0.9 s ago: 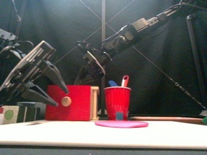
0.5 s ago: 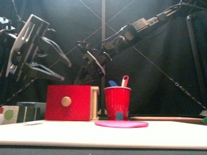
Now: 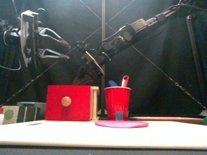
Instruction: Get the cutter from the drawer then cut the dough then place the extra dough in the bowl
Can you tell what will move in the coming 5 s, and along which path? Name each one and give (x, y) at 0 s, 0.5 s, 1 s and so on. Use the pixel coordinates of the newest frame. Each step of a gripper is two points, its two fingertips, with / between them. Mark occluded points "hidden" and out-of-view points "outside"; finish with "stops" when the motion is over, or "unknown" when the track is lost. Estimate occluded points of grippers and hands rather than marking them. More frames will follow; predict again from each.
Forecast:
left gripper: (70, 47)/(69, 58) (64, 48)/(63, 54) (58, 47)/(58, 52) (55, 49)/(55, 52) (51, 53)/(52, 55) (47, 55)/(49, 58) (44, 56)/(46, 59) (44, 57)/(46, 60) (44, 58)/(46, 60) stops
right gripper: (72, 89)/(75, 90) (74, 86)/(77, 87) (72, 72)/(75, 74) (71, 74)/(75, 76) (69, 82)/(73, 84) (68, 88)/(72, 89) (68, 92)/(72, 93) (69, 95)/(72, 96) (68, 94)/(72, 94) (68, 88)/(71, 88) (67, 82)/(70, 82)

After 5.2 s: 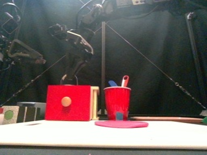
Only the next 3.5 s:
round metal cutter with handle: (69, 87) (83, 77) (98, 67) (133, 77) (167, 98) (176, 106) stops
left gripper: (44, 60)/(45, 62) (44, 60)/(45, 63) (43, 61)/(45, 63) (46, 59)/(47, 62) (51, 56)/(51, 59) (52, 54)/(53, 59) stops
right gripper: (66, 80)/(70, 80) (82, 69)/(85, 69) (97, 58)/(100, 59) (129, 65)/(133, 66) (157, 84)/(162, 85) (165, 92)/(171, 92) stops

